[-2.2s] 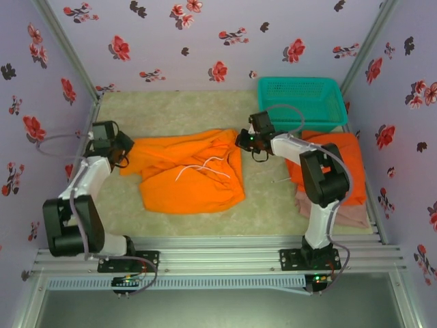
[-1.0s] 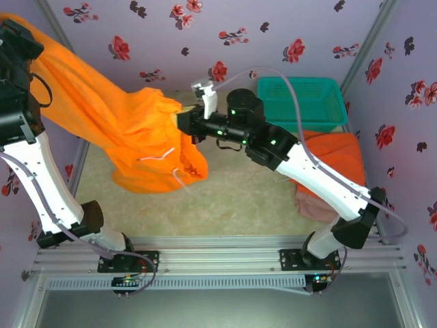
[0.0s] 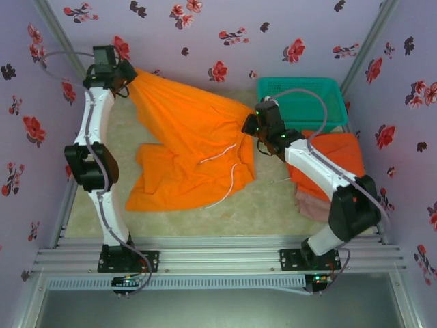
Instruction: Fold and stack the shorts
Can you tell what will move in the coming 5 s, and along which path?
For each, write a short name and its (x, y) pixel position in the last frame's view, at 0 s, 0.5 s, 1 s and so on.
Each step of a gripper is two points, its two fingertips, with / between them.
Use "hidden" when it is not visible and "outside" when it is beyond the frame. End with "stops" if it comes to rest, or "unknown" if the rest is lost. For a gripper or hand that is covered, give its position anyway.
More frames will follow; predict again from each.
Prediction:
robot's left gripper: (128, 72)/(128, 72) (125, 65)/(142, 52) (107, 130)/(125, 113) (129, 169)/(138, 157) (137, 157)/(141, 149) (140, 153)/(143, 147) (136, 157)/(141, 150) (144, 155)/(144, 155) (120, 145)/(121, 144) (129, 160)/(139, 148) (128, 165)/(142, 149)
robot's right gripper: (250, 121)/(251, 121) (250, 98)/(265, 106) (223, 122)/(244, 123) (231, 161)/(251, 160) (235, 165)/(256, 164) (237, 166)/(258, 165) (238, 168)/(259, 167) (239, 167)/(260, 167) (239, 167)/(261, 166) (237, 171)/(258, 169) (242, 170)/(257, 169)

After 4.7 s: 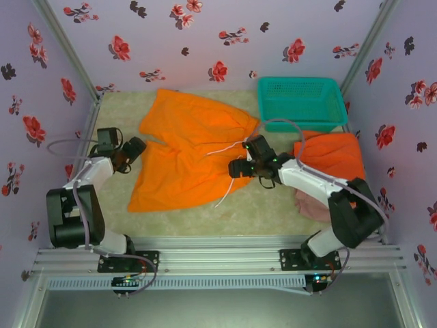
orange drawstring shorts: (192, 153) (191, 153) (199, 158) (201, 160) (201, 159) (194, 163) (191, 168) (192, 169) (192, 168) (192, 161) (193, 156)
robot's left gripper: (129, 160)/(142, 146) (127, 175)/(141, 157) (124, 177)/(138, 159) (132, 178)/(146, 164) (144, 168)/(150, 163) (129, 157)/(129, 156) (116, 167)/(134, 150) (142, 189)/(158, 173) (145, 190)/(160, 173) (140, 177)/(155, 161) (132, 175)/(147, 157)
robot's right gripper: (234, 169)/(254, 166) (244, 174)/(252, 174) (261, 163)/(261, 163) (267, 179)/(267, 179) (265, 179)/(265, 179) (263, 183)/(263, 183) (258, 188)/(261, 188) (240, 160)/(262, 159) (211, 140)/(230, 142) (221, 122)/(236, 129) (222, 115)/(237, 124)

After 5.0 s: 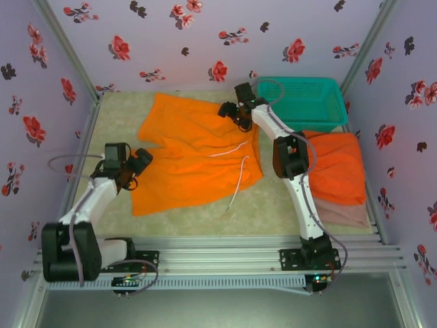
robot's left gripper: (132, 175)/(147, 158) (132, 202)/(143, 179) (134, 220)/(141, 199) (137, 221)/(142, 206) (138, 218)/(140, 211) (137, 217)/(139, 214) (137, 199)/(137, 199) (135, 197)/(135, 196) (135, 197)/(135, 197) (134, 197)/(135, 196) (121, 169)/(122, 169)
robot's right gripper: (222, 115)/(237, 124) (212, 101)/(232, 109) (246, 124)/(268, 131) (261, 138)/(282, 146) (262, 148)/(283, 155) (260, 156)/(281, 163) (258, 163)/(278, 170) (253, 177)/(264, 184) (253, 173)/(260, 178) (257, 176)/(257, 176) (257, 148)/(257, 148)

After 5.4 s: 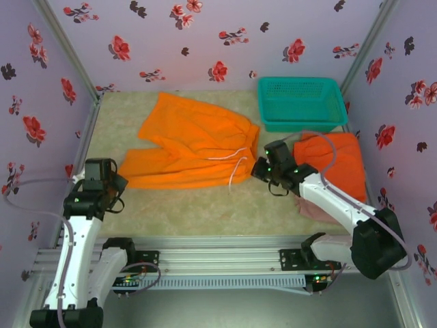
orange drawstring shorts: (191, 146) (186, 149) (183, 152) (184, 148) (185, 144) (188, 141) (191, 141) (191, 142) (191, 145) (191, 159) (190, 171)
robot's left gripper: (116, 184)/(116, 184) (96, 169)/(97, 169) (107, 140)/(107, 140) (118, 111)/(118, 110) (128, 101)/(128, 100) (138, 96)/(139, 95) (136, 86)/(156, 74) (149, 120)/(165, 106) (152, 149)/(168, 136) (145, 172)/(160, 157) (135, 169)/(151, 154)
robot's right gripper: (255, 169)/(255, 169) (250, 171)/(250, 171) (256, 160)/(256, 160) (256, 147)/(256, 147) (254, 142)/(254, 142) (255, 139)/(255, 139) (252, 111)/(268, 128) (220, 128)/(238, 140) (226, 142)/(244, 153) (224, 156)/(242, 166) (223, 148)/(245, 153)

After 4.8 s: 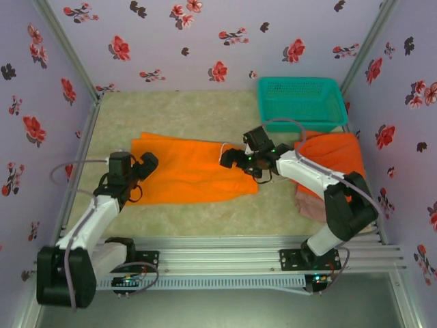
orange drawstring shorts: (190, 171) (190, 171) (193, 171) (193, 171) (193, 171) (197, 170) (201, 169) (222, 167) (240, 168) (240, 168) (233, 169)
robot's right gripper: (224, 163)/(244, 171) (236, 145)/(253, 147) (250, 160)/(256, 160) (245, 153)/(266, 154) (249, 173)/(266, 175) (250, 175)/(257, 176) (257, 169)/(258, 169) (281, 149)/(282, 148) (298, 131)/(298, 131) (272, 129)/(273, 129) (250, 133)/(250, 133)

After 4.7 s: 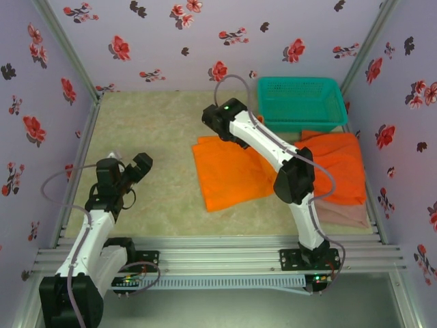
orange drawstring shorts: (236, 168) (231, 169) (227, 170) (223, 172) (221, 171) (217, 171) stops
robot's left gripper: (133, 173)/(147, 157) (137, 173)/(150, 157) (173, 171)/(173, 171) (188, 184)/(188, 183) (191, 182)/(191, 181) (191, 181)/(191, 181) (191, 181)/(192, 181) (178, 176)/(187, 168) (176, 159)/(188, 151) (182, 162)/(191, 156) (185, 163)/(192, 159)
robot's right gripper: (261, 133)/(262, 132) (245, 132)/(246, 132) (247, 131)/(248, 131) (248, 133)/(248, 132) (241, 133)/(242, 133) (225, 143)/(226, 143) (211, 156)/(213, 154) (184, 158)/(205, 153) (214, 156)/(234, 154) (203, 176)/(219, 173) (195, 183)/(209, 180)

